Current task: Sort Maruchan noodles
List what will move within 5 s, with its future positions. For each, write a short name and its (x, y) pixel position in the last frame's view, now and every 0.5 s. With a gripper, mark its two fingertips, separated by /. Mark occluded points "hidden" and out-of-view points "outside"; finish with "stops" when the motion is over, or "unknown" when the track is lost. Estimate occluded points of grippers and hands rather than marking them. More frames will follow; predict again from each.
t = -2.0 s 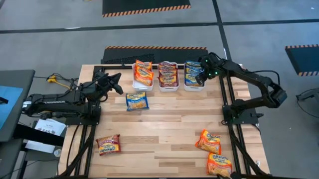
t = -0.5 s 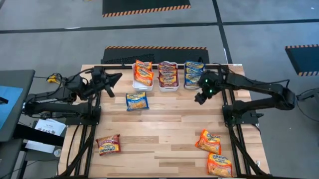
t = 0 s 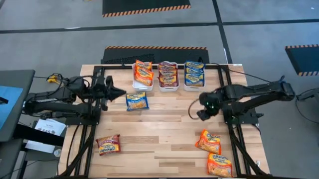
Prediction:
orange noodle packet: (209, 142) (209, 142) (209, 142) (210, 141) (210, 141) (210, 141) (208, 140) (203, 138) (194, 132) (180, 118) (174, 106)
robot's left gripper: (126, 91)/(126, 91) (128, 102)/(128, 102) (127, 108)/(127, 108) (127, 108)/(127, 108) (129, 107)/(129, 107) (132, 109)/(132, 109) (132, 108)/(132, 108) (133, 107)/(133, 107) (137, 95)/(138, 98) (149, 95)/(150, 98) (158, 100)/(158, 103)
robot's right gripper: (201, 120)/(206, 118) (213, 137)/(218, 134) (218, 142)/(224, 138) (215, 141)/(221, 138) (219, 140)/(225, 137) (217, 139)/(223, 136) (215, 140)/(219, 139) (209, 137)/(209, 137) (199, 131)/(199, 131) (186, 114)/(186, 114) (180, 103)/(180, 103)

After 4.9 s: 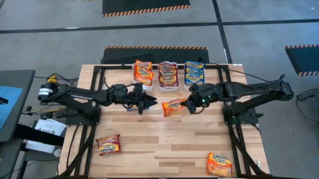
orange noodle packet: (174, 107) (174, 104) (172, 103) (169, 102) (169, 100) (169, 98) (169, 95) (169, 92) stops
robot's left gripper: (157, 99)/(157, 102) (162, 102)/(162, 105) (162, 98)/(163, 101) (163, 98)/(163, 101) (163, 98)/(163, 102) (162, 97)/(162, 97) (163, 95)/(163, 95) (164, 91)/(164, 91) (164, 90)/(164, 90) (164, 88)/(164, 90) (164, 87)/(164, 91)
robot's right gripper: (181, 105)/(181, 105) (180, 100)/(180, 100) (179, 99)/(179, 99) (173, 99)/(174, 99) (171, 96)/(171, 96) (170, 95)/(170, 95) (169, 91)/(169, 91) stops

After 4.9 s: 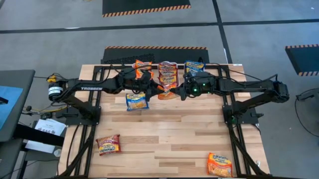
orange noodle packet: (167, 91) (168, 94) (169, 93) (170, 92) (170, 94) (170, 97) (170, 98) stops
robot's left gripper: (164, 87)/(164, 91) (164, 88)/(164, 91) (163, 88)/(163, 92) (162, 89)/(162, 93) (161, 89)/(161, 92) (160, 87)/(159, 90) (159, 88)/(158, 92) (161, 85)/(159, 89) (162, 84)/(161, 88) (167, 94)/(165, 97) (169, 94)/(168, 98)
robot's right gripper: (169, 90)/(170, 90) (171, 92)/(171, 92) (172, 92)/(172, 92) (173, 90)/(173, 90) (174, 92)/(174, 92) (173, 96)/(173, 96) (172, 95)/(172, 95) stops

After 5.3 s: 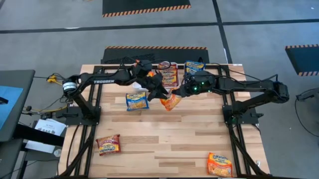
orange noodle packet: (171, 99) (170, 100) (170, 98) (169, 92) (159, 86) (147, 79) (142, 79) stops
robot's left gripper: (169, 95)/(168, 98) (169, 96)/(169, 96) (168, 95)/(168, 95) (165, 91)/(165, 91) (157, 81)/(157, 81) (142, 72)/(142, 72) (139, 73)/(139, 73) (142, 73)/(142, 73) (142, 75)/(142, 75) (142, 73)/(142, 73) (142, 71)/(142, 71)
robot's right gripper: (171, 92)/(171, 92) (170, 91)/(170, 91) (170, 90)/(171, 89) (171, 82)/(173, 82) (172, 82)/(173, 82) (171, 79)/(172, 78) (171, 76)/(173, 75) stops

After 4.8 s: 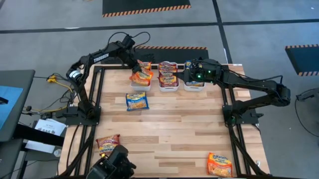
robot's left gripper: (143, 71)/(143, 71) (143, 73)/(144, 74) (139, 76)/(141, 77) (136, 76)/(138, 78) (136, 70)/(138, 73) (130, 80)/(133, 81) (125, 92)/(127, 95) (124, 99)/(126, 101) (123, 101)/(126, 103) (126, 94)/(129, 96) (128, 96)/(131, 98)
robot's right gripper: (172, 73)/(174, 73) (172, 74)/(173, 74) (172, 75)/(173, 74) (172, 76)/(173, 76) (172, 77)/(173, 76) (172, 76)/(173, 76) (169, 84)/(171, 83) (162, 91)/(163, 90) (162, 96)/(163, 94) stops

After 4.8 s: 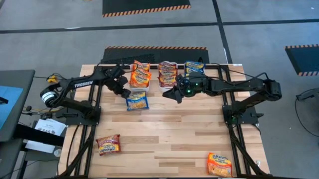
blue noodle packet: (137, 101) (138, 102) (140, 102) (142, 103) (147, 108) (150, 110) (150, 111) stops
robot's left gripper: (126, 95)/(129, 97) (129, 96)/(132, 97) (131, 98)/(134, 100) (135, 98)/(135, 98) (140, 103)/(140, 103) (143, 106)/(143, 106) stops
robot's right gripper: (162, 95)/(163, 94) (162, 95)/(163, 94) (162, 95)/(163, 93) (162, 95)/(163, 93) (162, 95)/(163, 91) (158, 99)/(159, 93) (152, 102)/(152, 96) (150, 102)/(150, 96) (150, 104)/(150, 98) (151, 108)/(149, 103) (152, 109)/(151, 106)

